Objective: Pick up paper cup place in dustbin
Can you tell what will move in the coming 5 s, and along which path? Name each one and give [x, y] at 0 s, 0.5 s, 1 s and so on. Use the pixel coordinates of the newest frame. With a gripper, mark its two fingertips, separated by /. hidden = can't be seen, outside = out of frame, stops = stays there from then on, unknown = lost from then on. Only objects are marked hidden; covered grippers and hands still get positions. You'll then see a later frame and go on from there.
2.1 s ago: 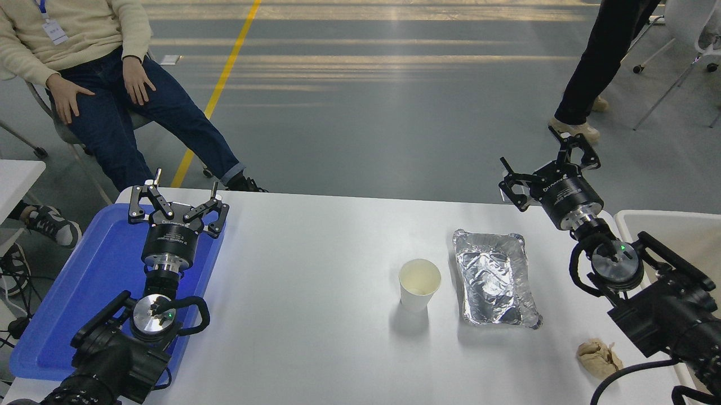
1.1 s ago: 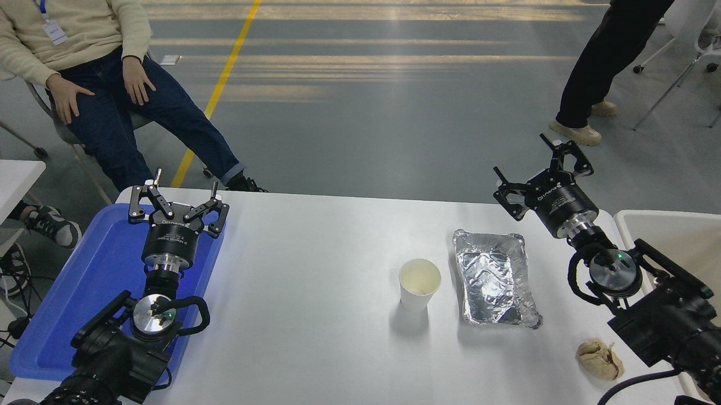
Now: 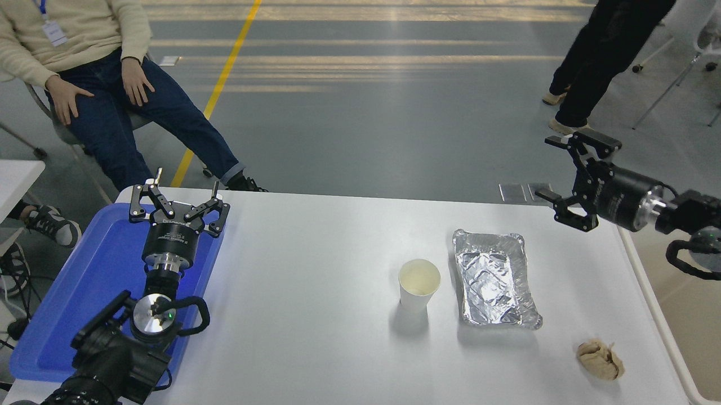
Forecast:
robot's right gripper: [545, 144]/[536, 191] [527, 182]/[545, 221] [493, 214]/[533, 232] [479, 244]/[529, 241] [463, 244]/[518, 235] [464, 228]/[524, 221] [428, 220]/[484, 214] [407, 228]/[456, 228] [414, 263]/[458, 261] [428, 280]/[471, 276] [448, 279]/[455, 278]

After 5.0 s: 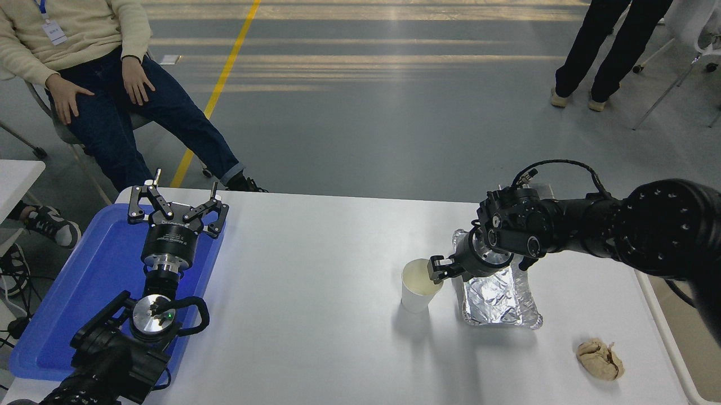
white paper cup: [421, 285] [429, 279] [410, 251] [400, 229] [407, 214] [424, 191] [492, 179] [597, 186] [679, 198] hidden hidden
robot's right gripper: [447, 279]/[456, 278] [447, 276]/[447, 276] [431, 252]/[431, 252] [419, 225]/[419, 225] [426, 206]/[426, 206] [447, 185]/[447, 185] [495, 175]/[495, 175] [627, 180]/[627, 180] outside outside outside

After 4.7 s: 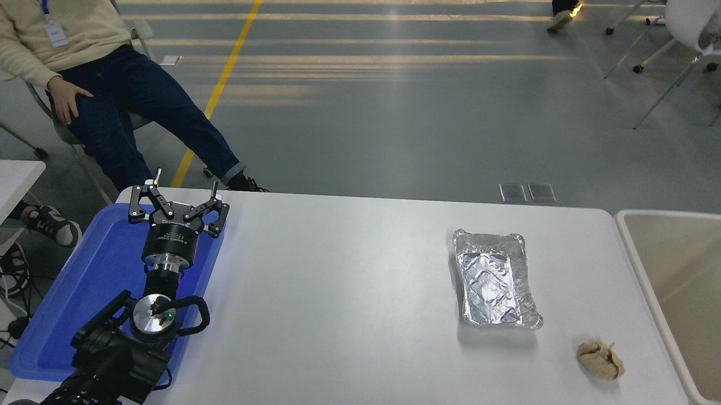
white paper cup: hidden hidden hidden [717, 283] [687, 293] [668, 304] hidden hidden hidden hidden hidden
robot's right gripper: outside outside outside outside [709, 297]/[709, 297] [671, 289]/outside [673, 247]/outside [651, 191]/[693, 214] [611, 147]/[650, 168] [585, 151]/[630, 161] [551, 181]/[600, 177]

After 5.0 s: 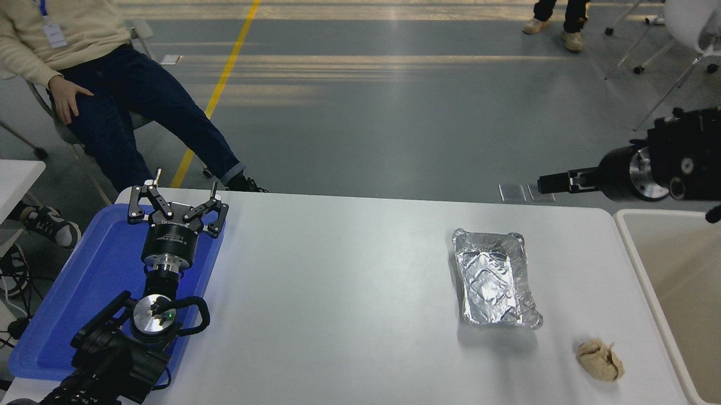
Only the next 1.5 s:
robot's right gripper: [547, 183]/[595, 178] [502, 195]/[552, 193] [472, 245]/[524, 237] [465, 264]/[521, 265]

